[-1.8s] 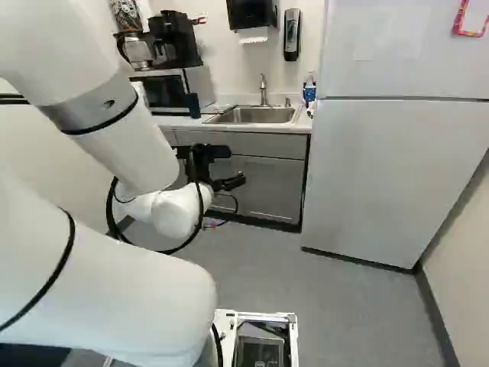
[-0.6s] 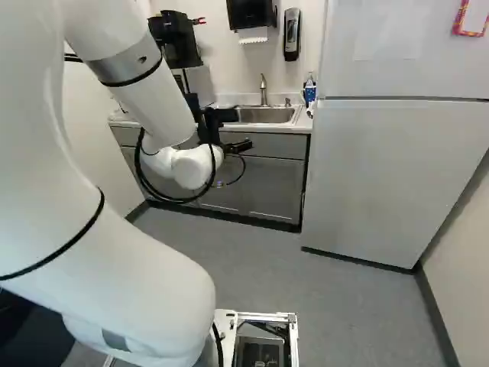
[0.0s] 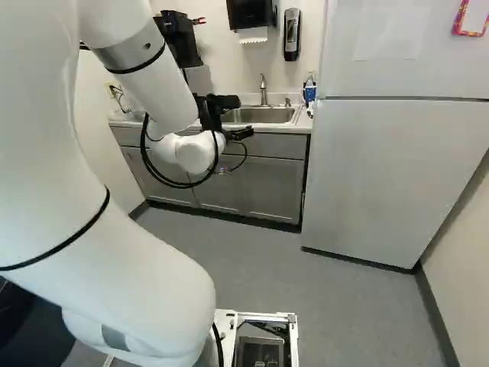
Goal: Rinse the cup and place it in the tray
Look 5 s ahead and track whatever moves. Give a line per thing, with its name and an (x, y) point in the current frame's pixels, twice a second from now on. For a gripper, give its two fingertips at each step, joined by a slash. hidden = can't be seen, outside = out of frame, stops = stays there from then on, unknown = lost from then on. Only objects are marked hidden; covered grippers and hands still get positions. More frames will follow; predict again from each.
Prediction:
black robot gripper: (253, 131)/(248, 128) (253, 125)/(248, 122) (254, 118)/(248, 116) (254, 111)/(249, 109) (255, 104)/(249, 102) (256, 97)/(250, 95) (257, 92)/(252, 90) (258, 87)/(253, 85) (258, 82)/(252, 80) (258, 77)/(252, 76) (258, 77)/(252, 76)

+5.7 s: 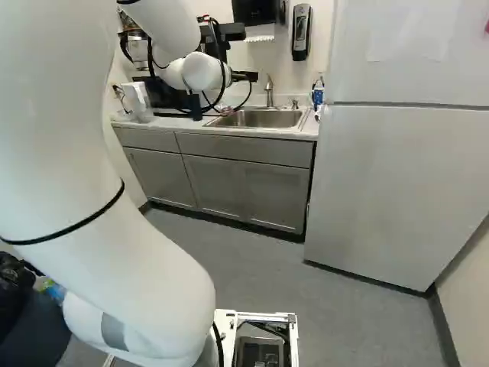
dark blue tumbler with straw: (196, 107) (203, 107) (211, 109) (213, 110) (208, 113) (204, 115) (201, 117) (198, 120) stops
metal faucet handle: (269, 78) (280, 78) (293, 78) (301, 79) (301, 81) (303, 81) (304, 82) stops

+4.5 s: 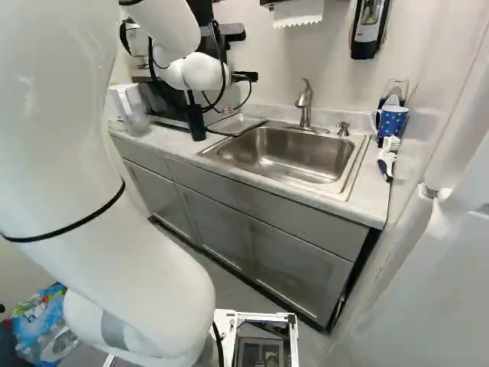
black robot gripper: (258, 77)/(252, 76) (264, 77)/(258, 75) (271, 78)/(266, 76) (279, 80)/(273, 79) (286, 83)/(281, 81) (293, 84)/(287, 82) (298, 84)/(293, 82) (303, 84)/(298, 82) (307, 84)/(302, 82) (309, 82)/(304, 80) (310, 78)/(305, 77)

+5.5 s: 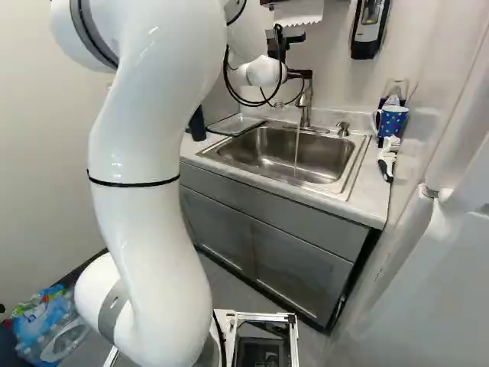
black robot gripper: (312, 75)/(307, 73) (313, 74)/(308, 73) (309, 75)/(303, 73) (302, 76)/(296, 74) (292, 81)/(287, 79) (288, 90)/(283, 88) (285, 101)/(279, 98) (288, 108)/(283, 105) (293, 114)/(288, 111) (298, 120)/(293, 117) (299, 122)/(293, 119)

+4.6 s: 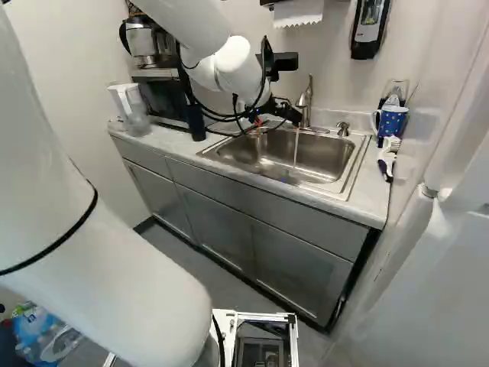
black robot gripper: (300, 122)/(294, 119) (298, 122)/(293, 119) (297, 122)/(292, 119) (286, 122)/(281, 119) (273, 122)/(267, 119) (259, 122)/(254, 119) (246, 121)/(241, 118) (234, 120)/(228, 117) (224, 117)/(217, 115) (216, 115)/(201, 112) (214, 115)/(190, 111)

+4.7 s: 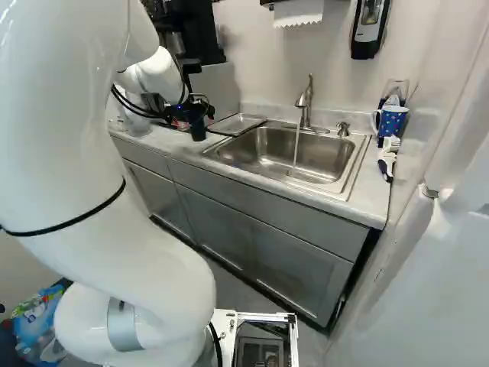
black robot gripper: (214, 114)/(193, 111) (215, 115)/(188, 112) (215, 117)/(189, 113) (215, 117)/(189, 113) (215, 116)/(188, 113) (215, 117)/(189, 114) (216, 121)/(189, 118) (217, 124)/(190, 121) (217, 123)/(190, 120) (213, 122)/(190, 120) (208, 122)/(190, 119)

